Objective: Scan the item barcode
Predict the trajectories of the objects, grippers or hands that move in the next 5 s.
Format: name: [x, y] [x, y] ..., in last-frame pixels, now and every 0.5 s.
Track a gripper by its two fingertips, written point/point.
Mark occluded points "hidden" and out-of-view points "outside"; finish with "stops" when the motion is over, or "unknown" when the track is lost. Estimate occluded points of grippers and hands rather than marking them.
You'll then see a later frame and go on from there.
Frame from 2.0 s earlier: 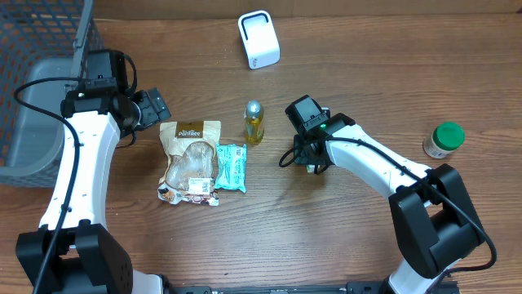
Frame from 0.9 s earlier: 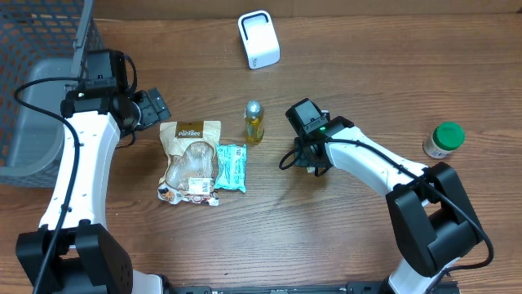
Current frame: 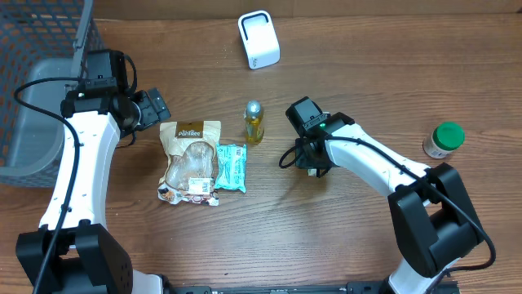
small teal and white tissue pack: [314, 162] [300, 151] [292, 149] [291, 149] [291, 149] [292, 149] [294, 150] [300, 150] [308, 148] [314, 139] [320, 118]
robot's right gripper: [314, 160]/[315, 160] [301, 151]/[302, 151] [287, 152]/[287, 152] [289, 148]/[289, 148] [289, 148]/[289, 148] [289, 151]/[289, 151] [291, 151]/[291, 151] [298, 152]/[298, 152] [308, 149]/[308, 149] [310, 143]/[311, 143] [317, 117]/[317, 117]

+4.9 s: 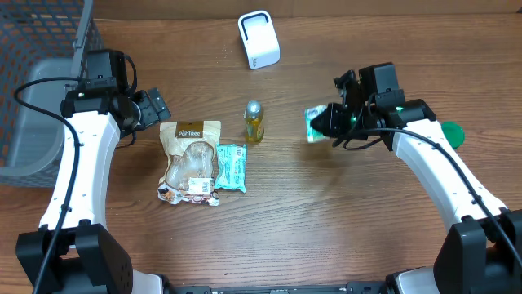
small teal and white tissue pack: [318, 123] [325, 99] [327, 100] [328, 86] [334, 52] hidden hidden hidden hidden hidden hidden
robot's right gripper: [316, 124]/[316, 124] [323, 100]/[324, 100] [326, 101]/[326, 101] [327, 95]/[328, 96] [337, 14]/[338, 14] outside [272, 19]/[273, 19] [265, 22]/[266, 22] [264, 31]/[265, 31] [264, 34]/[265, 34] [264, 35]/[265, 35]

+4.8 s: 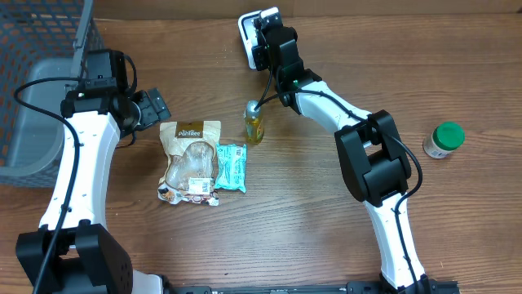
robot's right gripper: [264, 35]/[266, 34] [265, 37]/[266, 37] [269, 42]/[271, 41] [265, 25]/[266, 24] [261, 8]/[262, 7] [260, 31]/[261, 31] [263, 38]/[264, 37] [328, 71]/[331, 70] [371, 129]/[375, 129] [361, 128]/[391, 132] [353, 108]/[390, 116]

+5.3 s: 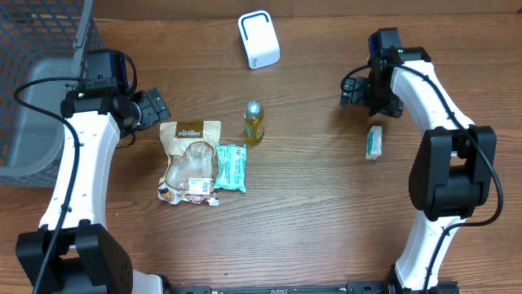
small teal and white tissue pack: [374, 143] [381, 145] [388, 147] stops
yellow bottle with silver cap: [254, 123] [254, 123] [254, 123] [254, 123] [254, 123] [254, 123] [254, 124] [256, 124] [258, 125] [270, 129] [280, 131]
robot's right gripper: [345, 103]/[380, 112] [327, 120]/[361, 131] [339, 134]/[376, 143] [324, 131]/[359, 141] [281, 107]/[317, 116] [262, 102]/[297, 114] [239, 105]/[277, 115] [246, 109]/[275, 117] [256, 114]/[272, 118] [267, 119]/[282, 121] [276, 119]/[291, 121]

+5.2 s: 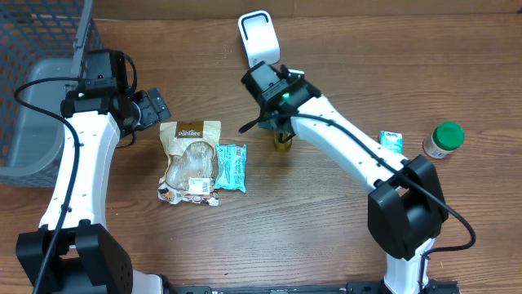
yellow bottle with silver cap: [282, 131] [283, 130] [284, 128] [284, 128] [284, 128] [283, 128] [275, 129] [261, 171] stops
robot's right gripper: [278, 117]/[293, 120] [282, 119]/[299, 123] [278, 119]/[304, 125] [281, 120]/[301, 124] [281, 120]/[301, 124] [283, 120]/[295, 123] [276, 109]/[287, 113] [268, 156]/[276, 156] stops

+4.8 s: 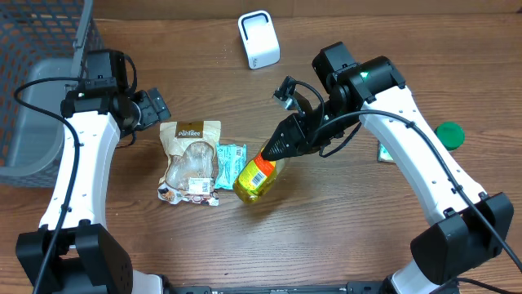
yellow bottle with silver cap: [260, 173] [260, 173] [260, 173] [260, 171] [260, 169] [275, 154] [294, 136] [307, 125] [292, 129] [290, 131] [290, 136]
robot's right gripper: [267, 156]/[274, 155] [267, 156]/[274, 155] [267, 156]/[274, 155] [266, 155]/[273, 153] [266, 153]/[273, 152] [275, 144]/[284, 143] [297, 123]/[309, 123] [308, 113]/[320, 115] [293, 121]/[306, 122] [289, 124]/[302, 124] [287, 131]/[306, 132]

